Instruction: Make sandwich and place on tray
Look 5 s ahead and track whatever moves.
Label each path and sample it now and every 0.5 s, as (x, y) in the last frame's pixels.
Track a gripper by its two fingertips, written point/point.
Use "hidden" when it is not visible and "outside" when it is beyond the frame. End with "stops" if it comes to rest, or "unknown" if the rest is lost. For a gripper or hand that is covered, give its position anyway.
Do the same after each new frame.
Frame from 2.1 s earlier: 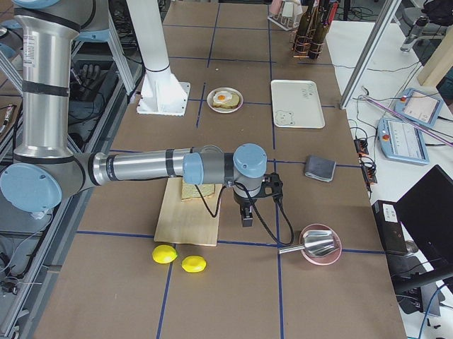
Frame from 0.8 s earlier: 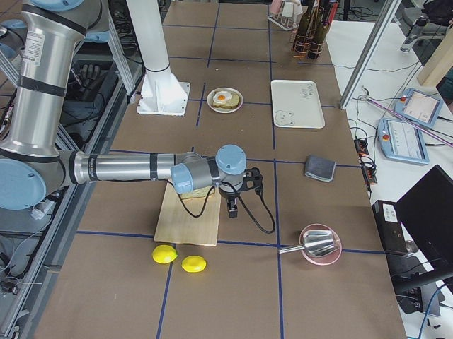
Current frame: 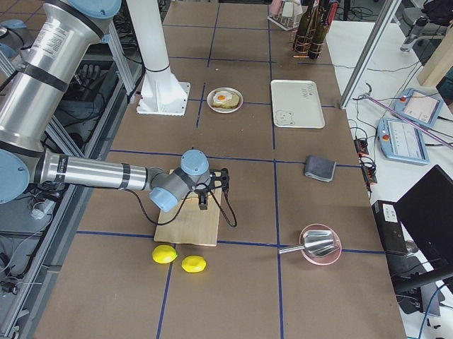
plain bread slice: (198, 189) (198, 189) (198, 189) (198, 189) (198, 186) (199, 177) (199, 168) (212, 139) (222, 112) (222, 100) (222, 91)
robot's right gripper: (205, 186)/(206, 205) (202, 186)/(202, 202) (199, 189)/(199, 203) (198, 192)/(197, 203) (197, 196)/(197, 198) (198, 190)/(198, 192) (197, 179)/(197, 181) (211, 146)/(211, 147) (222, 112)/(222, 114) (220, 97)/(220, 98) (220, 95)/(220, 95)

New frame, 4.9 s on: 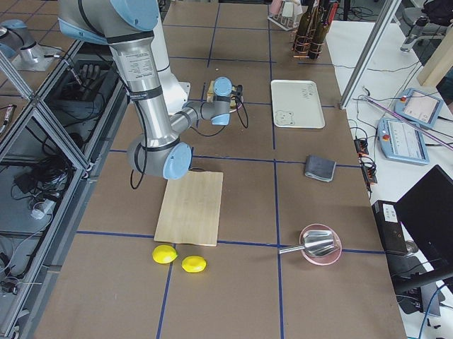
robot's left gripper: outside outside outside outside (251, 6)/(249, 8) (245, 38)/(245, 39) (232, 68)/(233, 69) (227, 80)/(227, 82) (221, 85)/(221, 86) (220, 87)/(221, 88) (221, 90)/(221, 90)
robot's right gripper: (219, 94)/(219, 95) (222, 96)/(222, 97) (223, 99)/(222, 100) (223, 97)/(222, 102) (235, 93)/(232, 109) (257, 106)/(252, 124) (262, 117)/(257, 136) stops

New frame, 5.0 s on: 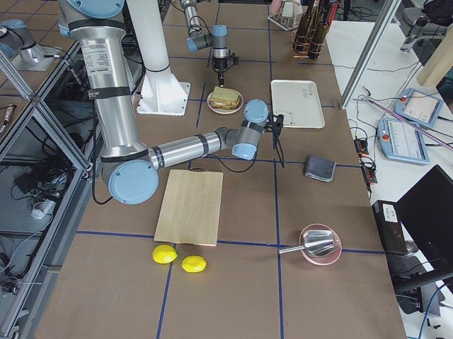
plain bread slice: (225, 95) (226, 94) (228, 92) (256, 87) (278, 85) (292, 88) (298, 91) (296, 94) stops
round white plate: (225, 101) (226, 100) (229, 98) (256, 93) (278, 91) (292, 93) (298, 96) (296, 100) stops
bread slice with fried egg: (226, 101) (227, 100) (229, 98) (257, 93) (279, 91) (292, 93) (299, 96) (297, 100) stops
robot's left gripper: (221, 90)/(221, 90) (221, 91)/(221, 91) (225, 87)/(225, 88) (244, 79)/(244, 79) (272, 83)/(273, 83) (284, 85)/(285, 85) (282, 87)/(283, 87) (278, 88)/(282, 89) (268, 79)/(273, 80) (254, 53)/(256, 54) (256, 14)/(255, 17)
robot's right gripper: (259, 120)/(255, 138) (259, 120)/(255, 139) (259, 120)/(254, 139) (258, 120)/(254, 139) (256, 122)/(251, 140) (255, 123)/(251, 141) (255, 123)/(250, 141) (255, 123)/(250, 142) (256, 123)/(252, 142) (261, 134)/(259, 153) (269, 162)/(272, 183)

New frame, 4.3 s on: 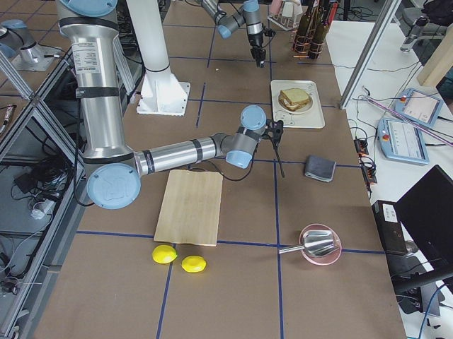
robot's left gripper: (257, 63)/(260, 64) (255, 28)/(255, 30) outside outside outside outside stops
robot's right gripper: (259, 127)/(256, 147) (266, 151)/(267, 171) (268, 177)/(275, 199) (255, 188)/(261, 212) (244, 195)/(249, 219) (240, 195)/(245, 219) (241, 196)/(246, 220) (238, 201)/(243, 225) (239, 205)/(244, 229) stops

